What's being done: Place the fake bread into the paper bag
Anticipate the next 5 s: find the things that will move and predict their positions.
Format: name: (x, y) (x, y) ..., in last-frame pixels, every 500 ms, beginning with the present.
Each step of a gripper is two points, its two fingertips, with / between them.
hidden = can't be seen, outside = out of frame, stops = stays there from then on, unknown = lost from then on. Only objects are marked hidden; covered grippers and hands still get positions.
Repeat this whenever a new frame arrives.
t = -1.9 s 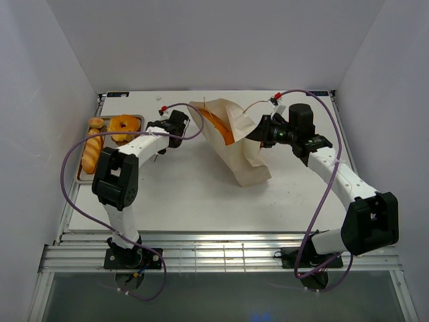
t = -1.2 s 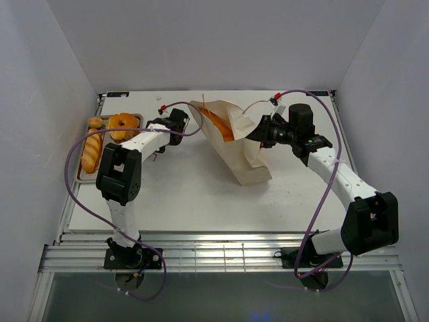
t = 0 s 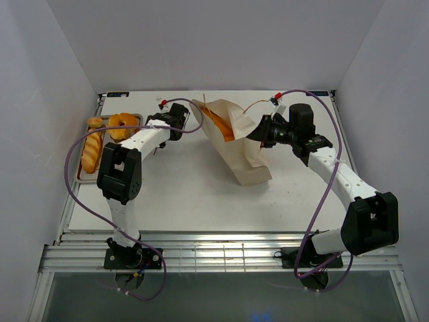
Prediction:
ring-shaped bread: (123, 126) (122, 126) (120, 125) (117, 126) (114, 127) hidden hidden hidden (145, 127) stops
metal tongs: (147, 137) (146, 138) (145, 139) (143, 136) (141, 133) (142, 134) (143, 135) (134, 142) (117, 146) stops
robot's left gripper: (138, 141)/(147, 144) (138, 142)/(146, 146) (137, 145)/(142, 146) (137, 145)/(141, 147) (132, 137)/(136, 138) (128, 120)/(133, 121) (136, 138)/(140, 138) (134, 152)/(138, 151) (106, 154)/(113, 147) (114, 151)/(119, 143) (115, 152)/(120, 144)

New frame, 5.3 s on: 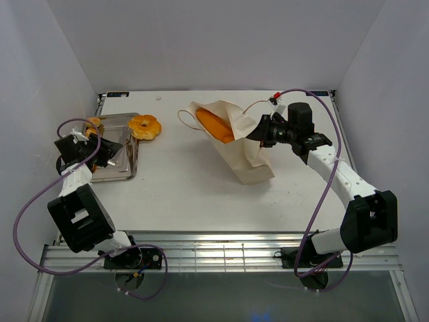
ring-shaped bread: (145, 127) (145, 127) (145, 126) (145, 126) (145, 126) (147, 125) (150, 124) (145, 114) (142, 101) (178, 81) (202, 78)
metal tongs: (120, 146) (121, 146) (121, 144) (122, 143) (122, 142) (124, 142) (128, 143) (122, 134) (117, 125) (142, 111) (158, 109)
robot's left gripper: (117, 153)/(121, 145) (119, 153)/(122, 145) (119, 150)/(122, 142) (118, 149)/(122, 141) (120, 150)/(123, 142) (121, 146)/(124, 140) (126, 147)/(128, 143) (122, 142)/(124, 138) (115, 129)/(117, 125) (132, 108)/(135, 105) (157, 124)/(160, 123)

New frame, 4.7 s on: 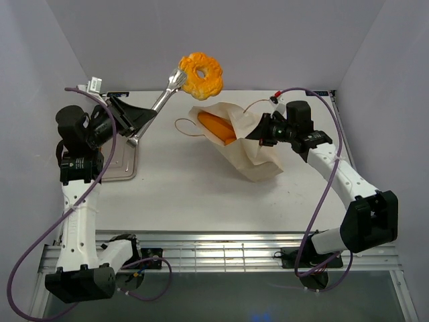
paper bag: (238, 141) (234, 139) (230, 137) (231, 140) (242, 142) (251, 139) (251, 138) (249, 138) (247, 138) (247, 141) (248, 143)
ring-shaped bread: (200, 76) (203, 79) (206, 82) (210, 86) (220, 93) (239, 109) (230, 120) (234, 121) (235, 126) (231, 136) (228, 143)
metal tongs: (158, 107) (159, 111) (160, 114) (162, 117) (172, 121) (197, 128) (190, 132) (199, 131) (195, 146) (167, 190) (149, 221)
long orange bread loaf: (219, 129) (218, 123) (217, 118) (217, 124) (224, 130) (235, 125) (237, 123) (233, 122) (231, 123) (231, 128) (231, 131)
robot's left gripper: (152, 113)/(155, 111) (158, 136)/(162, 135) (156, 125)/(160, 124) (156, 122)/(159, 120) (167, 124)/(170, 123) (194, 132)/(199, 130) (183, 137)/(188, 135) (209, 143)/(214, 143) (185, 122)/(200, 120) (180, 124)/(185, 123) (172, 190)/(172, 190)
robot's right gripper: (245, 139)/(245, 139) (248, 137)/(249, 137) (240, 122)/(241, 122) (242, 148)/(242, 148) (256, 126)/(256, 126) (255, 126)/(256, 126) (256, 127)/(256, 127) (253, 128)/(254, 127) (252, 130)/(252, 130) (252, 132)/(252, 132) (251, 134)/(251, 134)

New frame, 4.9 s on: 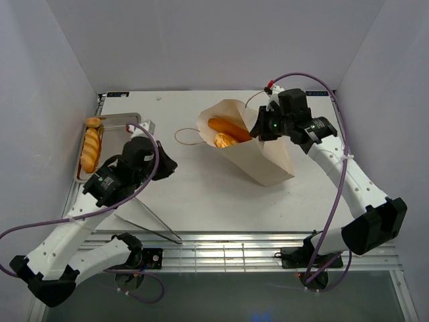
paper bag: (247, 142) (248, 143) (249, 144) (245, 142) (232, 133) (228, 125) (221, 121) (220, 121) (214, 121) (206, 121) (199, 121)
ring-shaped bread: (228, 143) (229, 144) (229, 145) (225, 142) (213, 131) (209, 123) (207, 121) hidden hidden hidden hidden
metal tongs: (149, 219) (148, 226) (147, 232) stops
long orange bread loaf: (231, 131) (232, 132) (232, 133) (228, 131) (215, 122) (211, 114) (200, 108) (204, 103) (203, 103) (199, 103) (195, 104)
robot's left gripper: (176, 162)/(176, 162) (169, 186)/(181, 180) (170, 155)/(185, 143) (185, 139)/(185, 139) (183, 103)/(183, 103) (184, 94)/(184, 94) (187, 82)/(187, 82) (203, 78)/(203, 78) (207, 96)/(207, 96) (190, 80)/(190, 80) (187, 89)/(187, 89)
robot's right gripper: (251, 133)/(251, 133) (250, 135)/(250, 135) (250, 136)/(250, 136) (247, 135)/(249, 135) (234, 106)/(244, 104) (239, 88)/(241, 88) (234, 74)/(234, 74) (223, 80)/(223, 80) (214, 85)/(214, 85) (218, 85)/(218, 85) (217, 88)/(218, 88)

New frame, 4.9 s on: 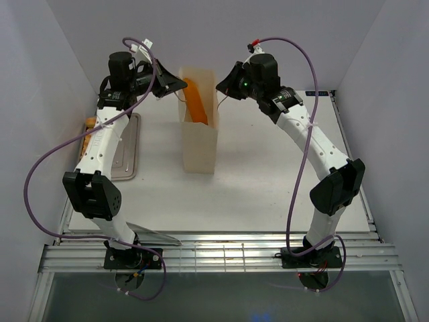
metal tongs: (147, 232) (147, 232) (147, 232) (147, 232) (147, 232) (147, 232) (147, 232) (147, 232) (147, 232) (145, 235) (146, 217)
robot's left gripper: (186, 84)/(186, 84) (178, 94)/(187, 89) (160, 95)/(176, 86) (134, 152)/(151, 136) (129, 164)/(144, 146) (121, 160)/(136, 142) (117, 159)/(130, 142) (118, 160)/(132, 144) (117, 160)/(131, 144) (117, 160)/(132, 144) (125, 153)/(138, 139)
robot's right gripper: (218, 86)/(218, 86) (207, 90)/(221, 92) (207, 92)/(222, 93) (215, 94)/(234, 93) (240, 145)/(259, 141) (213, 228)/(221, 215) (180, 229)/(184, 219) (157, 235)/(159, 226) (154, 236)/(155, 231) (156, 232)/(156, 231) (160, 214)/(160, 214)

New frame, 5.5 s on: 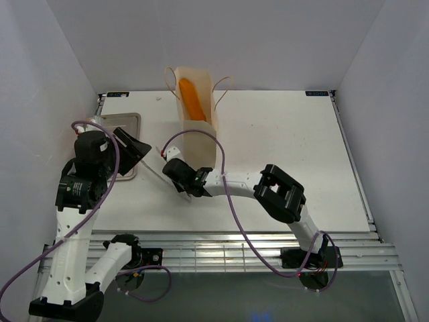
metal tongs: (168, 175) (167, 177) (166, 179) (164, 181) (164, 181) (164, 181) (163, 180) (162, 179) (156, 173) (114, 148) (111, 152)
robot's left gripper: (138, 157)/(149, 146) (138, 175)/(149, 164) (146, 196)/(157, 184) (153, 197)/(166, 184) (151, 199)/(167, 185) (157, 192)/(174, 180) (157, 192)/(174, 181) (159, 187)/(164, 184) (159, 175)/(159, 175) (112, 148)/(113, 147) (108, 148)/(109, 142)
robot's right gripper: (179, 181)/(179, 180) (178, 182)/(179, 182) (168, 188)/(183, 182) (186, 175)/(206, 167) (222, 180)/(241, 169) (227, 183)/(246, 172) (233, 181)/(252, 169) (235, 181)/(254, 170) (238, 180)/(257, 168) (234, 183)/(254, 170) (234, 183)/(253, 169)

